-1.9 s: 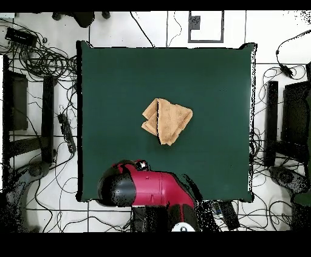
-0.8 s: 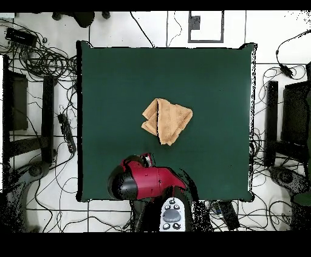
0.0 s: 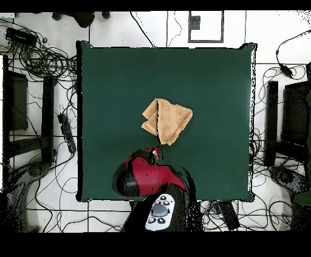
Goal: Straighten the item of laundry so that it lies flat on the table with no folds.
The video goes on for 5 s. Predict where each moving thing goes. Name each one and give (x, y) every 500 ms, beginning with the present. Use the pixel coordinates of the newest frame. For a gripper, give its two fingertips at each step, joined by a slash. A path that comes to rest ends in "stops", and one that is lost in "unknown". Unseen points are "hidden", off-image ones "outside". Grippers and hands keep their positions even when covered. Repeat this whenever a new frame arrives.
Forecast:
gripper: (150, 147)/(159, 145) (155, 142)/(164, 140) (160, 139)/(169, 137) (164, 140)/(172, 137) (163, 137)/(172, 135) (160, 135)/(169, 133) (156, 138)/(165, 135) (153, 139)/(162, 137) (151, 140)/(160, 137) (144, 144)/(152, 140) (145, 147)/(153, 143)

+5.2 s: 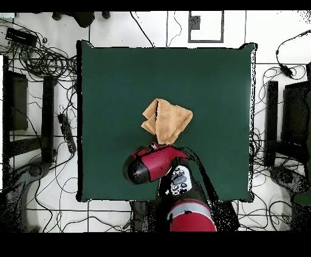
gripper: (146, 148)/(154, 144) (151, 152)/(159, 147) (156, 149)/(164, 144) (154, 146)/(161, 141) (152, 144)/(159, 140) (155, 143)/(161, 138) (157, 144)/(163, 140) (160, 141)/(161, 141) (161, 141)/(161, 141) (161, 140)/(161, 140) (166, 136)/(166, 136)

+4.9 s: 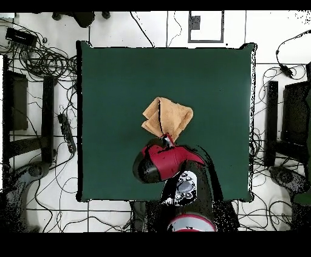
tan towel: (167, 119) (168, 118) (168, 118) (169, 122) (169, 123) (172, 125) (188, 126) (188, 125) (189, 123) (193, 122) (194, 121)
gripper: (166, 136)/(166, 136) (164, 130)/(164, 130) (167, 131)/(167, 131) (183, 136)/(183, 136) (187, 136)/(187, 136) (203, 133)/(203, 133) (227, 139)/(227, 139) (225, 137)/(225, 137) (226, 132)/(226, 132) (231, 128)/(231, 128) (232, 125)/(232, 125)

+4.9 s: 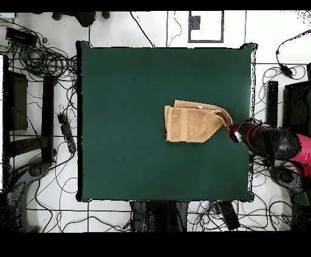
gripper: (232, 126)/(232, 126) (232, 119)/(232, 119) (233, 116)/(233, 116) (230, 118)/(238, 113) (231, 117)/(238, 113) (234, 115)/(242, 109) (228, 115)/(236, 107) (212, 115)/(219, 107) (202, 118)/(209, 110) (196, 117)/(202, 110) (188, 113)/(195, 105)

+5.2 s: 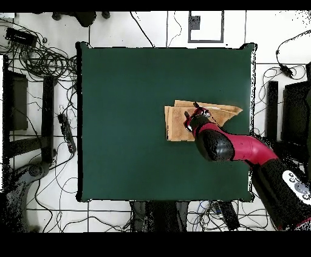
gripper: (188, 112)/(195, 105) (183, 118)/(190, 112) (174, 122)/(180, 115) (174, 122)/(181, 115) (172, 120)/(179, 113) (167, 118)/(174, 112) (168, 117)/(175, 111) (173, 115)/(181, 109) (169, 114)/(176, 108) (161, 115)/(167, 109) (161, 115)/(167, 108)

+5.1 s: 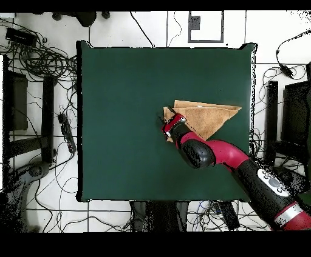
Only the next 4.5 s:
gripper: (161, 115)/(168, 108) (163, 114)/(170, 107) (171, 110)/(178, 104) (179, 108)/(186, 102) (179, 108)/(186, 102) (179, 108)/(186, 102) (179, 108)/(185, 102) (181, 107)/(182, 107) (182, 107)/(182, 107) (188, 106)/(188, 106)

